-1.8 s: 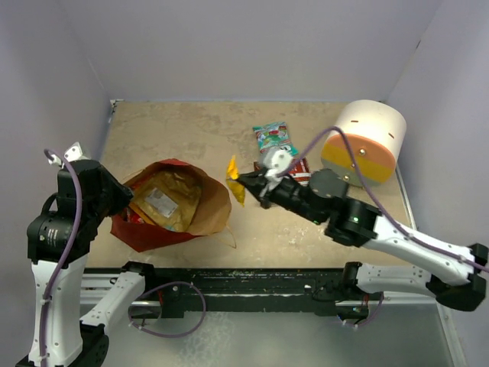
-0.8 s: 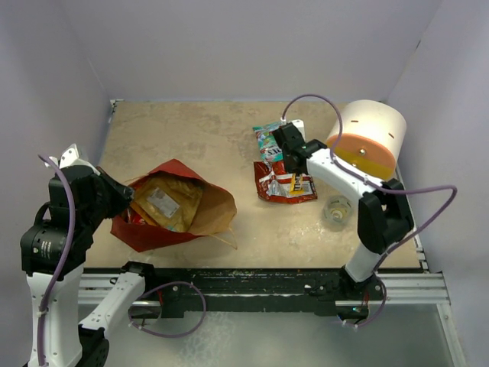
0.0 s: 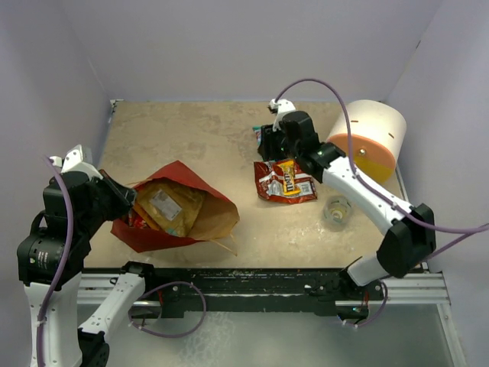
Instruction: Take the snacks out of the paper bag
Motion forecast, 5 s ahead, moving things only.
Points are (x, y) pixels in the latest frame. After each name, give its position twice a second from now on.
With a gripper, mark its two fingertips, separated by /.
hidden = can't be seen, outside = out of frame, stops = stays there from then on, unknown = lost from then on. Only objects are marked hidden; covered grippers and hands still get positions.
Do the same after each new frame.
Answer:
tan and teal snack pouch: (170, 206) (171, 206) (171, 206) (173, 205) (174, 206) (174, 206) (174, 205) (172, 205) (171, 210) (173, 214) (186, 212)
orange Honey Dijon chip bag: (162, 211) (162, 211) (163, 212) (164, 212) hidden (165, 213) (164, 214) (164, 215) (165, 217) (165, 220) (165, 222)
robot's left gripper: (135, 190)/(135, 190) (138, 190)/(138, 190) (146, 192)/(146, 192) (149, 201)/(149, 201) (146, 202)/(146, 202) (149, 197)/(149, 197) (149, 196)/(149, 196) (150, 200)/(150, 200) (146, 198)/(146, 198) (138, 197)/(138, 197) (131, 199)/(131, 199)
robot's right gripper: (257, 151)/(268, 147) (187, 207)/(190, 195) (163, 224)/(164, 216) (152, 241)/(154, 228) (152, 225)/(159, 206) (161, 211)/(172, 195) (166, 201)/(166, 201) (166, 201)/(167, 201) (167, 213)/(167, 213) (170, 210)/(170, 210) (188, 198)/(188, 198)

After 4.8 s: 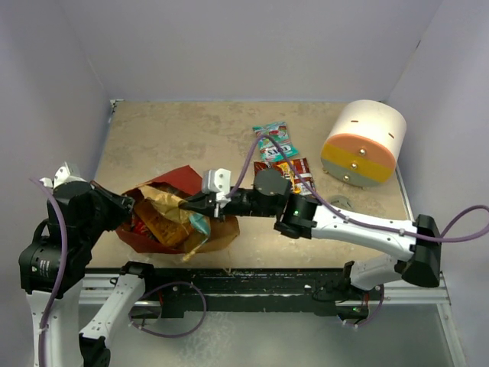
tan and teal snack pouch: (179, 215) (200, 207) (237, 125) (261, 142) (297, 139) (285, 155) (273, 174) (271, 176) (271, 179) stops
robot's left gripper: (133, 198)/(133, 198) (129, 201)/(129, 201) (132, 199)/(132, 199) (137, 197)/(137, 197) (145, 194)/(145, 194) (145, 190)/(145, 190) (144, 189)/(144, 189) (144, 189)/(144, 189) (142, 191)/(142, 191) (139, 194)/(139, 194) (137, 189)/(137, 189)
robot's right gripper: (179, 204)/(179, 204) (203, 182)/(203, 181) (246, 104)/(246, 104) (263, 125)/(263, 125) (293, 129)/(293, 128) (283, 149)/(283, 148) (261, 170)/(261, 170) (267, 180)/(263, 169) (255, 165)/(264, 151) (233, 147)/(243, 141) (235, 169)/(247, 161)

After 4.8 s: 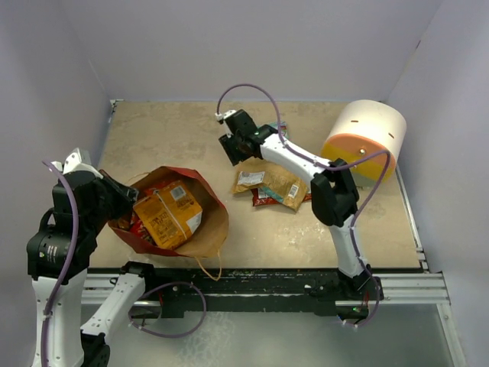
red paper bag: (171, 213) (169, 210) (168, 209) (170, 211) (173, 215) (172, 214) (172, 216) (174, 221) stops
orange Honey Dijon chip bag: (168, 215) (168, 214) (167, 214) (168, 215) (169, 216) (169, 217) (170, 220) (173, 223) stops
robot's left gripper: (137, 189)/(137, 189) (138, 188)/(138, 188) (137, 189)/(137, 189) (137, 189)/(137, 189) (137, 189)/(137, 189) (141, 185)/(141, 185) (145, 183)/(145, 183) (149, 181)/(149, 181) (148, 181)/(148, 181) stops
robot's right gripper: (233, 160)/(245, 153) (243, 183)/(251, 175) (245, 190)/(253, 182) (244, 202)/(253, 195) (229, 168)/(238, 154) (184, 228)/(175, 206) (173, 229)/(161, 202) (170, 225)/(157, 198) (172, 224)/(160, 199) (186, 233)/(174, 213) (170, 222)/(160, 196)

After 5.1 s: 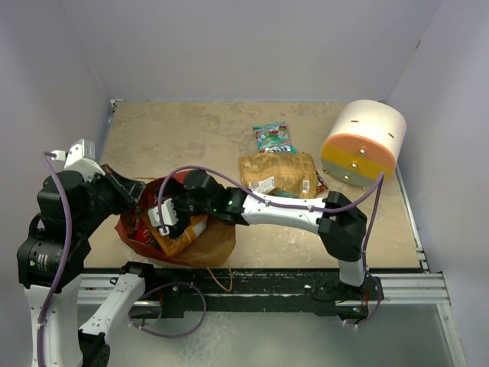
red paper bag: (176, 220) (175, 219) (175, 222) (176, 224) (175, 224) (173, 221) (172, 219) (171, 219) (168, 215) (167, 212) (163, 208)
orange Honey Dijon chip bag: (175, 224) (174, 223) (175, 226) (176, 229) (179, 231) (178, 229) (178, 228) (179, 227) (174, 223) (172, 213) (167, 177)
robot's right gripper: (164, 221)/(155, 194) (152, 225)/(147, 194) (140, 224)/(143, 191) (149, 240)/(145, 210) (170, 245)/(151, 221) (178, 232)/(161, 208) (162, 227)/(154, 209) (160, 219)/(160, 219) (165, 207)/(165, 207) (166, 186)/(166, 186) (160, 142)/(160, 142)

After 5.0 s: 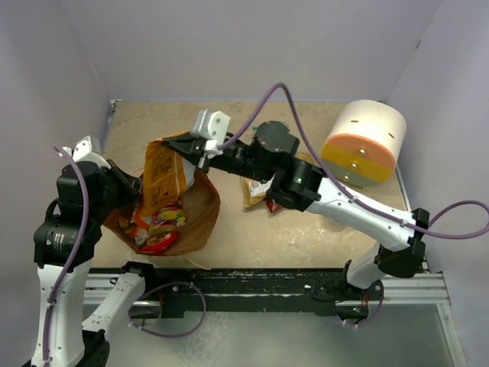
red paper bag: (163, 208) (163, 206) (164, 206) (164, 207) (165, 209) (166, 210) (167, 211) (168, 213) stops
orange Honey Dijon chip bag: (167, 174) (231, 151) (278, 134) (299, 152) (306, 159) (310, 159) (298, 159) (282, 164) (277, 167) (278, 172) (277, 173)
robot's left gripper: (142, 180)/(142, 180) (141, 185)/(141, 185) (138, 184)/(138, 184) (137, 185)/(137, 185) (136, 185)/(136, 185) (135, 188)/(135, 188) (134, 187)/(134, 187) (133, 187)/(133, 187) (131, 188)/(131, 188) stops
robot's right gripper: (161, 139)/(161, 139) (253, 66)/(253, 66) (279, 101)/(279, 101) (297, 112)/(297, 112) (308, 126)/(308, 126) (315, 128)/(315, 128) (278, 137)/(278, 137) (244, 154)/(244, 154) (241, 168)/(241, 168) (242, 181)/(243, 181) (237, 171)/(256, 168)

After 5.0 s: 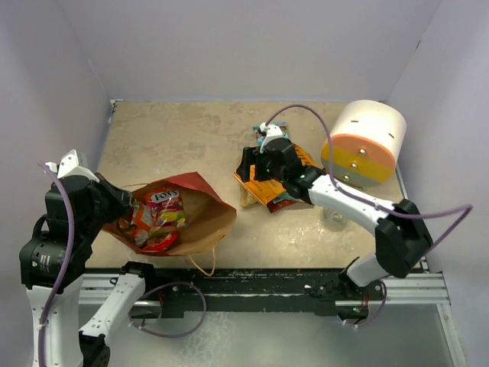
red paper bag: (171, 215) (172, 218) (178, 230) (177, 231) (177, 231) (176, 230) (173, 228) (169, 226) (166, 224) stops
small red snack packet: (159, 242) (160, 244) (164, 248) (165, 248) (165, 248) hidden hidden (155, 219) (162, 208) (186, 202) (233, 152)
robot's left gripper: (130, 192)/(130, 192) (139, 187)/(139, 187) (145, 181)/(145, 181) (148, 181)/(148, 181) (148, 179)/(148, 179) (149, 178)/(149, 178) (143, 181)/(143, 181) (128, 180)/(128, 180) (130, 182)/(130, 182) (132, 182)/(132, 182) (133, 185)/(133, 185)
robot's right gripper: (238, 171)/(258, 167) (240, 157)/(262, 142) (198, 201)/(202, 170) (174, 242)/(164, 216) (178, 252)/(165, 231) (177, 259)/(167, 244) (168, 243)/(168, 243) (163, 224)/(163, 224) (166, 205)/(166, 204) (191, 207)/(191, 207) (251, 140)/(251, 140)

